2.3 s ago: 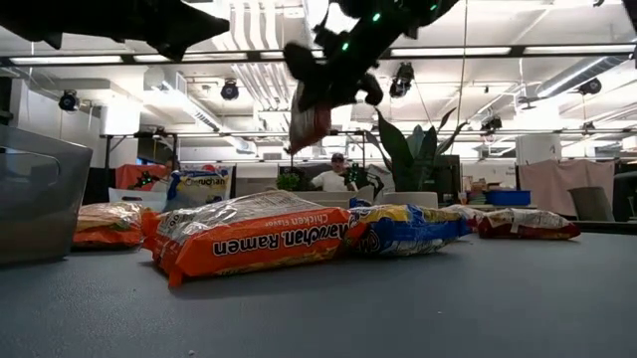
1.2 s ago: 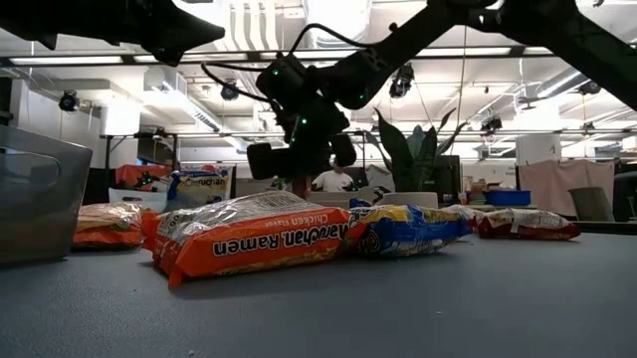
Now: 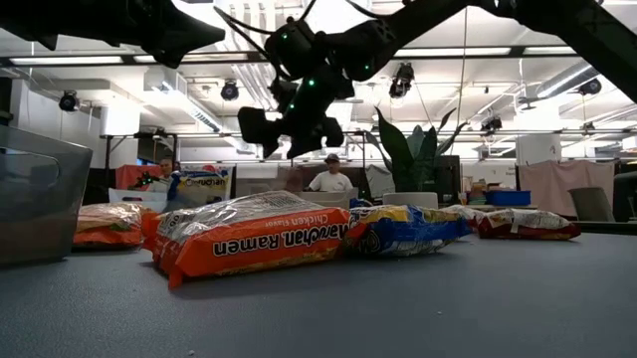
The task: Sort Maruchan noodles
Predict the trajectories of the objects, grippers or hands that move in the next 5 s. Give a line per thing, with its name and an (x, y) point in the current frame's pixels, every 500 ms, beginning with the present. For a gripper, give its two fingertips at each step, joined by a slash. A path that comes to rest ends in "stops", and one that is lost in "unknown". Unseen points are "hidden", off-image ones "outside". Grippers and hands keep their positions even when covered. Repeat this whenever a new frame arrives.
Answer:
robot's left gripper: (225, 34)/(225, 34) (225, 35)/(225, 35) (227, 50)/(227, 50) (236, 79)/(236, 79) (268, 71)/(268, 71) (207, 124)/(207, 124) (126, 146)/(121, 144) (137, 179)/(124, 180) (139, 196)/(130, 198) (140, 212)/(134, 212) (142, 219)/(139, 220)
robot's right gripper: (270, 154)/(289, 155) (276, 149)/(291, 150) (309, 127)/(311, 127) (353, 111)/(354, 112) (373, 44)/(373, 45) (395, 28)/(394, 28) (399, 29)/(399, 30) stops

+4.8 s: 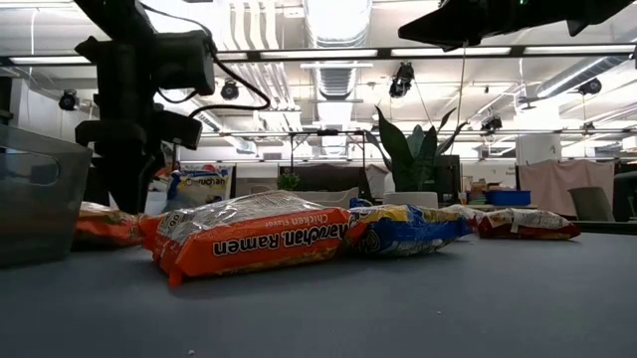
orange chicken ramen packet: (102, 226) (115, 226) (138, 226) (138, 226) (138, 226) (135, 227) stops
blue and yellow ramen packet: (406, 223) (406, 223) (406, 223) (406, 223) (406, 223) (406, 223) (406, 223) (406, 223) (406, 223) (411, 223) (424, 225)
robot's left gripper: (137, 220)/(132, 220) (166, 215)/(166, 215) (217, 193)/(217, 193) (214, 187)/(214, 187) (184, 200)/(184, 200) (186, 221)/(186, 221) (233, 199)/(233, 199) (243, 186)/(243, 186) (290, 147)/(290, 147) (320, 101)/(320, 101) (325, 125)/(325, 125)
robot's right gripper: (399, 32)/(399, 32) (399, 32)/(399, 33) (400, 33)/(399, 33) (399, 41)/(398, 41) (399, 44)/(399, 45) (399, 44)/(399, 45) (399, 44)/(399, 45) (399, 43)/(399, 44) (412, 126)/(413, 128) (434, 187)/(436, 188) (428, 224)/(430, 224)

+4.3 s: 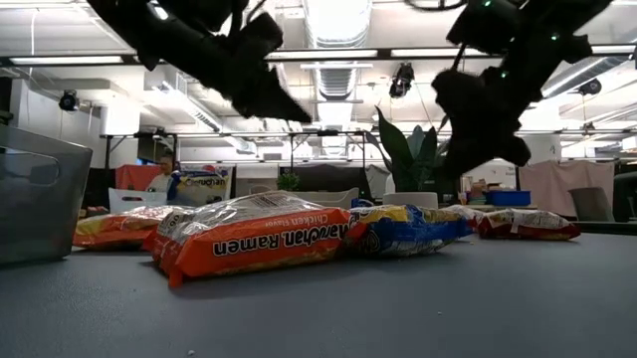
orange chicken ramen packet: (251, 236) (245, 237) (239, 238) (233, 239) stops
blue and yellow ramen packet: (406, 231) (401, 231) (397, 231) stops
blue and yellow ramen packet: (406, 223) (419, 224) (431, 226) (444, 228) (444, 228) (446, 225) (447, 225) (444, 224) (439, 213) (427, 182) (413, 147)
red ramen packet: (527, 225) (527, 225) (527, 225) (527, 225) (527, 225) (527, 225) (529, 225) (518, 225) stops
robot's left gripper: (311, 118)/(311, 118) (324, 113)/(324, 113) (330, 136)/(330, 136) (357, 145)/(357, 145) (392, 154)/(392, 154) (404, 208)/(404, 208) (400, 229)/(400, 229) (395, 237)/(395, 237) (394, 237)/(394, 237) (397, 232)/(397, 232) (383, 162)/(383, 162)
robot's right gripper: (444, 176)/(445, 178) (419, 217)/(421, 218) (459, 202)/(460, 203) (482, 189)/(484, 190) (469, 186)/(478, 195) (491, 201)/(522, 228) (458, 187)/(488, 227) (426, 199)/(454, 236) (417, 198)/(437, 224) (420, 200)/(430, 213) (418, 184)/(424, 192)

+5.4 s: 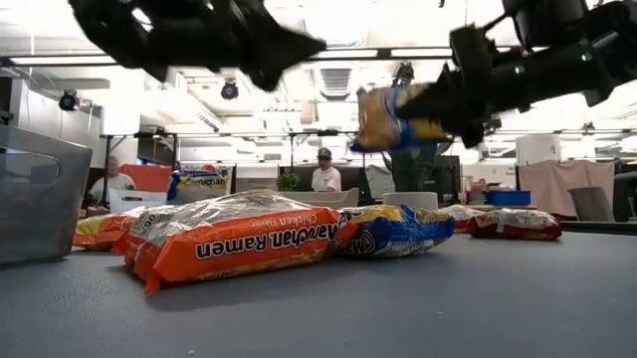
blue and yellow ramen packet: (402, 118) (370, 83) (350, 74) (333, 66) (334, 64) (335, 74) (336, 82) (336, 82) (335, 81) (331, 75) (285, 73)
robot's left gripper: (325, 44)/(325, 44) (296, 29)/(295, 23) (308, 86)/(305, 61) (320, 83)/(315, 66) (314, 72)/(304, 51) (310, 78)/(294, 45) (325, 82)/(318, 54) (339, 82)/(337, 68) (338, 77)/(337, 69) (338, 76)/(336, 68) (301, 64)/(300, 57)
robot's right gripper: (395, 112)/(399, 120) (369, 83)/(370, 89) (342, 70)/(343, 74) (335, 80)/(337, 84) (335, 78)/(336, 82) (337, 88)/(339, 91) (337, 90)/(339, 93) (337, 89)/(339, 93) (336, 90)/(339, 93) (337, 87)/(341, 96) (365, 39)/(368, 58)

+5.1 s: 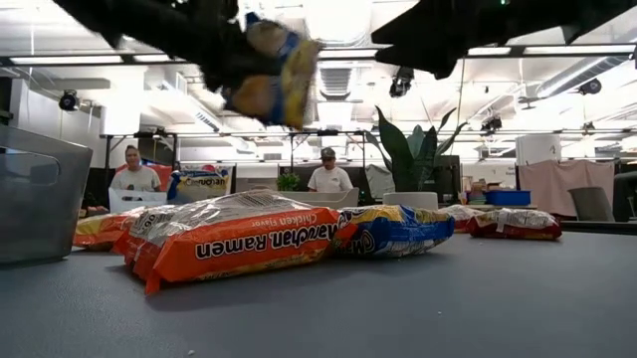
blue and yellow ramen packet: (271, 73) (189, 114) (180, 143) (184, 162) (183, 169) (183, 175) (184, 187) (183, 201) stops
robot's left gripper: (279, 75)/(280, 71) (193, 112)/(198, 114) (175, 142)/(178, 143) (183, 160)/(186, 161) (180, 173)/(184, 173) (183, 175)/(187, 175) (181, 187)/(186, 187) (186, 179)/(199, 179) (158, 177)/(162, 180) (153, 199)/(153, 200) (173, 204)/(173, 204)
robot's right gripper: (372, 40)/(375, 57) (368, 61)/(372, 75) (365, 78)/(371, 89) (365, 80)/(371, 91) (365, 82)/(371, 92) stops

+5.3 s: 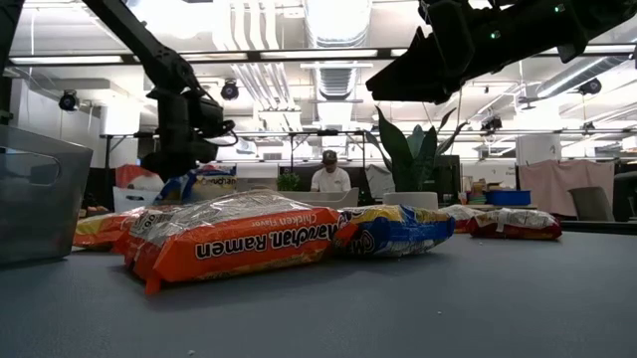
red ramen packet: (515, 225) (515, 225) (515, 225) (515, 225) (515, 225) (515, 225) (515, 225) (510, 224) (494, 223) (476, 226) (476, 226)
robot's left gripper: (179, 203)/(179, 203) (191, 188)/(191, 188) (190, 171)/(190, 171) (180, 175)/(180, 175) (188, 169)/(188, 169) (222, 124)/(222, 124) (250, 62)/(250, 62) (267, 80)/(267, 80) (275, 90)/(275, 90) (277, 83)/(277, 83) (287, 89)/(287, 89)
robot's right gripper: (367, 87)/(372, 96) (367, 87)/(372, 96) (368, 88)/(373, 98) (368, 90)/(373, 99) (368, 90)/(373, 99) (363, 85)/(365, 90) (424, 148)/(424, 148) (505, 205)/(505, 205) (479, 218)/(479, 218) (451, 187)/(451, 187) (548, 213)/(548, 213)

